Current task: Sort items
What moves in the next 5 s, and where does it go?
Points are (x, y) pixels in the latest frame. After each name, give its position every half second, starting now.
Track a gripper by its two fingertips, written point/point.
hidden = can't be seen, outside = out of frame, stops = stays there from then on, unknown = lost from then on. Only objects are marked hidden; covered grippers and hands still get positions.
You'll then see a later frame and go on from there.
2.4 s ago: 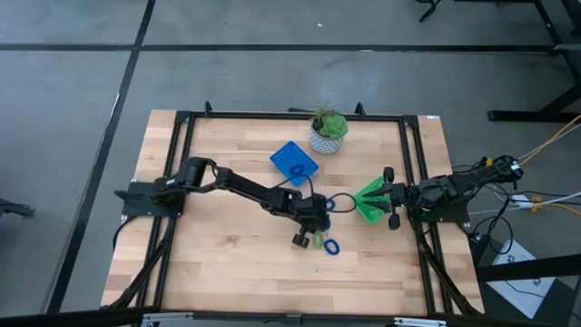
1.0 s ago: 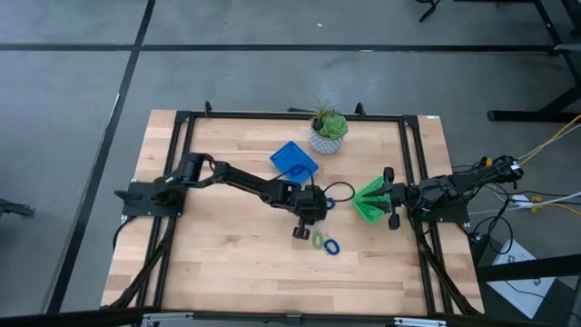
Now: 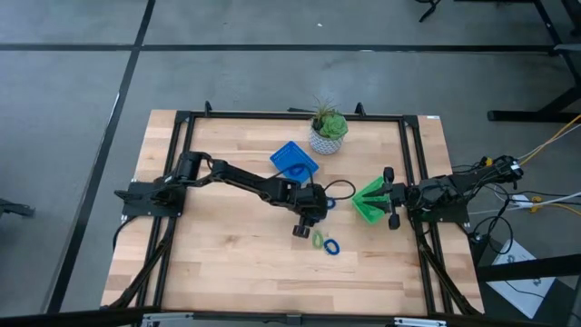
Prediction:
blue hair tie: hidden hidden hidden hidden (327, 192) (330, 167) (326, 151) (323, 144) hidden hidden hidden
robot's left gripper: (321, 214)/(319, 221) (319, 216)/(318, 219) (320, 214)/(318, 218) (322, 213)/(322, 214) (330, 195)/(330, 195) (334, 170)/(334, 171) (328, 150)/(329, 151) (326, 142)/(326, 143) (314, 137)/(314, 137) (304, 153)/(304, 154) (302, 163)/(302, 164)

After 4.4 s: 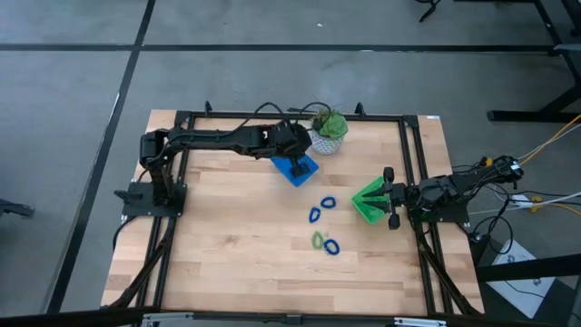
robot's left gripper: (305, 148)/(305, 149) (301, 162)/(301, 162) (300, 164)/(300, 165) (298, 159)/(301, 165) (323, 181)/(322, 190) (328, 195)/(327, 204) (333, 201)/(332, 209) (332, 204)/(332, 211) (328, 206)/(329, 211) stops

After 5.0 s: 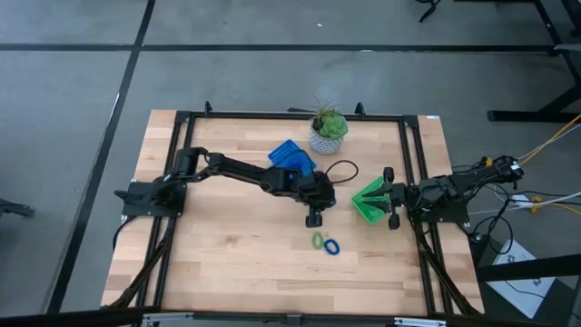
blue hair tie: hidden hidden hidden (319, 157) (314, 152) (309, 147) hidden hidden hidden hidden hidden
robot's left gripper: (330, 205)/(330, 207) (333, 191)/(333, 192) (328, 177)/(328, 178) (321, 153)/(321, 155) (314, 145)/(314, 146) (310, 152)/(310, 153) (302, 142)/(302, 143) (298, 137)/(299, 139) (298, 137)/(299, 139) (299, 147)/(300, 148) (293, 160)/(293, 161)

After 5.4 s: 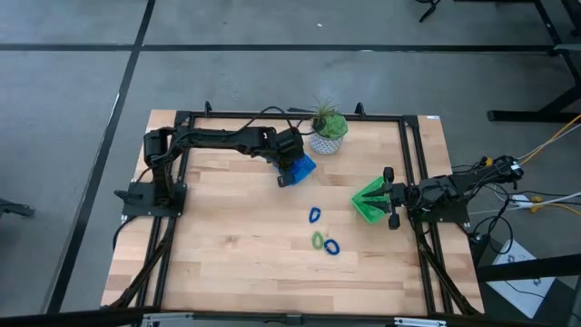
robot's left gripper: (294, 165)/(295, 167) (295, 167)/(295, 169) (295, 167)/(295, 169) (295, 161)/(295, 165) (299, 159)/(299, 165) (318, 170)/(317, 176) (321, 195)/(320, 201) (321, 207)/(320, 213) (315, 209)/(314, 215) (314, 206)/(314, 211) (315, 209)/(314, 210)

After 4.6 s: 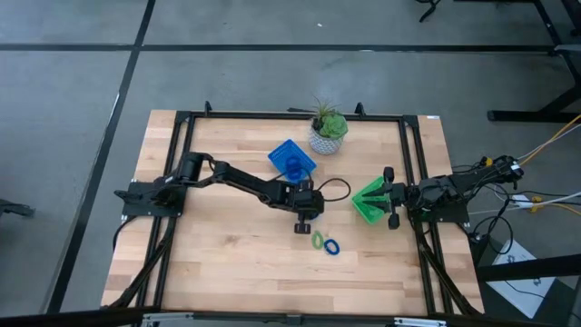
blue hair tie: (314, 213) (313, 212) hidden hidden hidden hidden hidden hidden (308, 141) hidden hidden
robot's left gripper: (314, 207)/(314, 210) (315, 209)/(315, 209) (318, 198)/(318, 199) (314, 180)/(314, 181) (299, 165)/(299, 166) (290, 154)/(290, 154) (300, 144)/(300, 144) (312, 136)/(312, 137) (311, 143)/(311, 143) (298, 150)/(298, 150) (297, 152)/(297, 153)

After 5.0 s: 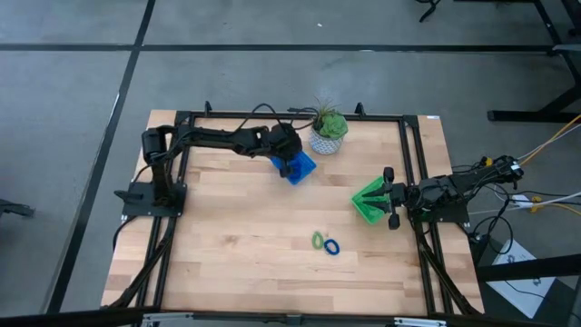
green hair tie: (317, 240) (317, 240) (317, 240) (318, 240) (319, 239) (321, 239) (320, 238) (323, 233) (341, 213) (349, 201) (352, 199)
robot's left gripper: (297, 152)/(297, 153) (298, 147)/(300, 154) (316, 174)/(314, 183) (324, 212)/(320, 221) (321, 227)/(320, 236) (317, 231)/(317, 238) (316, 235)/(316, 236) (323, 225)/(323, 226) (339, 210)/(339, 210) (346, 194)/(346, 194) (345, 196)/(345, 196)

